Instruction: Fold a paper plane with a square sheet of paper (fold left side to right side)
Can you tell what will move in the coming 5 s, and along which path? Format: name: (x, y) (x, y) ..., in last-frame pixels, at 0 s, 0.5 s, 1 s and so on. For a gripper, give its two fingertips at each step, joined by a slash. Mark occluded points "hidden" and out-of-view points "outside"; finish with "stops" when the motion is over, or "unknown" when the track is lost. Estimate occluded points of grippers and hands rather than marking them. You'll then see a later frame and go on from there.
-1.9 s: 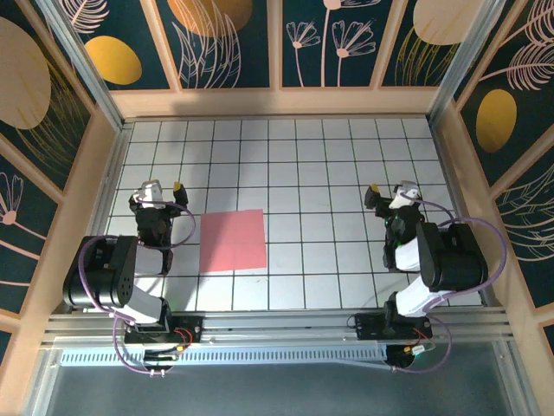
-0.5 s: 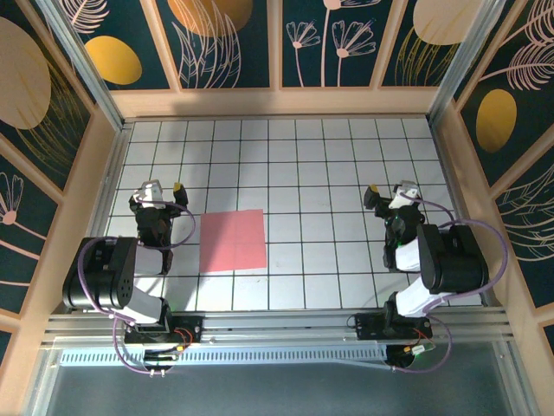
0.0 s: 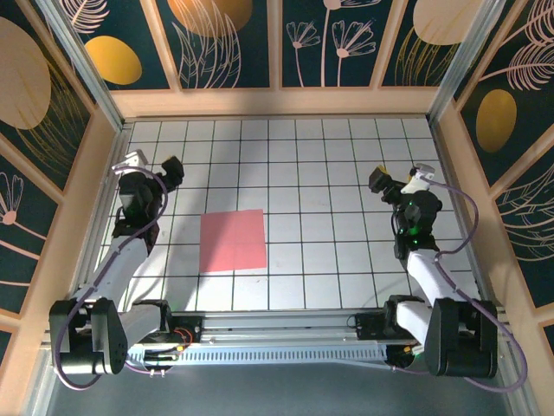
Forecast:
pink paper sheet: (233, 240) (233, 240) (235, 239) (264, 223) (285, 211) (285, 211) (285, 211) (285, 211) (285, 211) (285, 210) (286, 206)
robot's left gripper: (145, 171)/(170, 159) (204, 218)/(213, 213) (226, 236)/(231, 233) (254, 219)/(256, 218) (276, 207)/(277, 206) (276, 193)/(282, 189) (258, 206)/(261, 204) (263, 215)/(265, 214) (265, 220)/(266, 219) stops
robot's right gripper: (380, 168)/(407, 175) (363, 182)/(384, 192) (360, 181)/(381, 192) (362, 180)/(383, 190) (362, 183)/(385, 194) (356, 174)/(380, 184) (311, 174)/(337, 175) (293, 187)/(316, 184) (290, 193)/(313, 189) (285, 198)/(307, 194) (286, 206)/(299, 203)

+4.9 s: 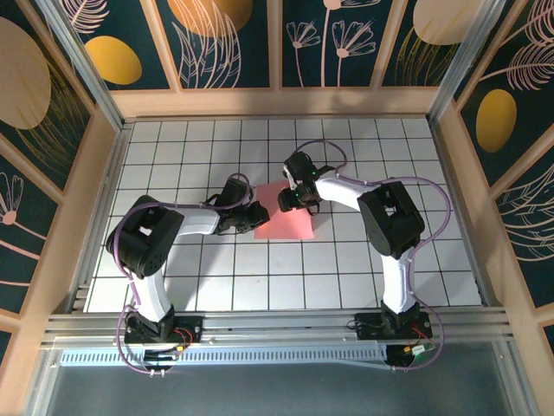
pink paper sheet: (284, 209) (296, 195) (308, 181) (303, 175) (292, 174) (290, 174) (287, 189) (284, 210) (283, 211) (287, 211) (291, 211)
robot's left gripper: (266, 220)/(268, 219) (260, 212)/(269, 208) (233, 195)/(245, 189) (248, 168)/(254, 175) (265, 163)/(268, 173) (267, 171)/(267, 171) (269, 184)/(269, 184) (263, 207)/(263, 207) (263, 206)/(265, 206) (267, 201)/(275, 198) (282, 201)/(291, 196)
robot's right gripper: (285, 206)/(300, 202) (286, 204)/(293, 203) (302, 177)/(306, 177) (300, 169)/(301, 167) (293, 172)/(293, 170) (295, 169)/(296, 167) (306, 174)/(314, 173) (313, 195)/(317, 196) (308, 211)/(308, 211) stops

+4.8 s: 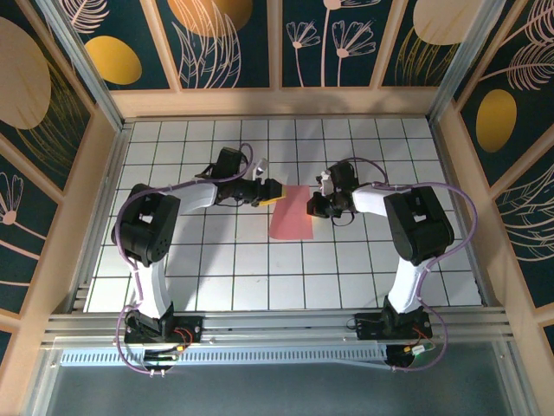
robot's left gripper: (276, 199)/(285, 195) (284, 201)/(291, 198) (287, 201)/(287, 201) (287, 201)/(287, 201) (288, 202)/(288, 202) (279, 191)/(287, 188) (271, 199)/(283, 196) (276, 205)/(287, 202) (277, 206)/(286, 205) stops
robot's right gripper: (307, 212)/(307, 212) (306, 211)/(306, 211) (310, 196)/(316, 198) (298, 203)/(306, 208) (292, 205)/(295, 208) (297, 206)/(297, 206) (300, 208)/(300, 208) (300, 208)/(300, 208) (299, 209)/(301, 209) (318, 192)/(325, 196) (330, 196)/(337, 199)

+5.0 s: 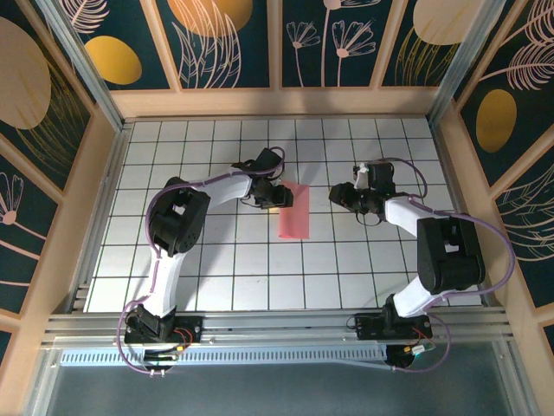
robot's left gripper: (277, 207)/(289, 206) (277, 207)/(289, 206) (277, 207)/(290, 206) (278, 207)/(290, 206) (278, 207)/(290, 207) (278, 207)/(290, 207) (277, 207)/(290, 207) (273, 202)/(291, 203) (290, 189)/(300, 189) (293, 206)/(297, 206) (284, 211)/(287, 211)
robot's right gripper: (330, 196)/(337, 200) (329, 197)/(337, 201) (328, 199)/(336, 203) (327, 199)/(336, 204) (321, 202)/(328, 206) (308, 209)/(310, 210) (303, 214)/(303, 214) stops

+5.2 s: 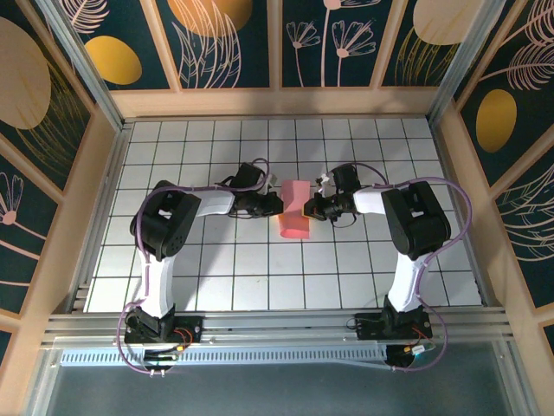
robot's left gripper: (280, 211)/(282, 211) (272, 208)/(272, 208) (292, 207)/(293, 207) (291, 211)/(291, 211) (291, 211)/(291, 211) (291, 212)/(291, 211) (290, 211)/(291, 211) (286, 211)/(286, 211) (281, 219)/(281, 219) (274, 213)/(274, 213) (289, 213)/(289, 213)
robot's right gripper: (303, 215)/(303, 215) (303, 215)/(303, 215) (303, 215)/(303, 215) (303, 214)/(303, 214) (302, 206)/(302, 206) (294, 204)/(294, 204) stops

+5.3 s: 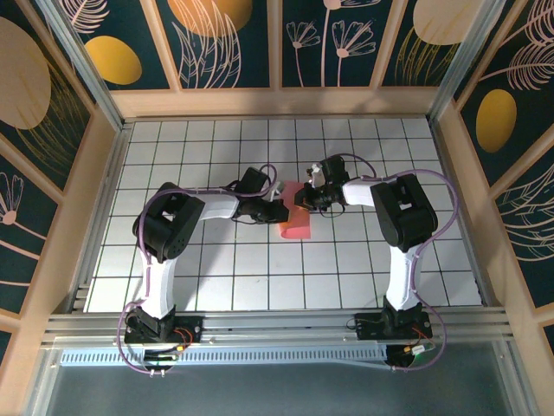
robot's left gripper: (288, 219)/(288, 219) (283, 228)/(283, 228) (280, 236)/(280, 236) (276, 244)/(276, 244) (282, 214)/(282, 214) (286, 226)/(286, 226) (285, 227)/(285, 227) (285, 231)/(285, 231) (286, 232)/(286, 232) (291, 222)/(291, 222) (287, 215)/(287, 215)
robot's right gripper: (294, 204)/(294, 204) (294, 205)/(295, 205) (295, 205)/(295, 205) (295, 205)/(295, 205) (294, 205)/(294, 205) (294, 205)/(294, 205) (295, 202)/(298, 203) (302, 221)/(302, 222) (295, 236)/(295, 236) stops

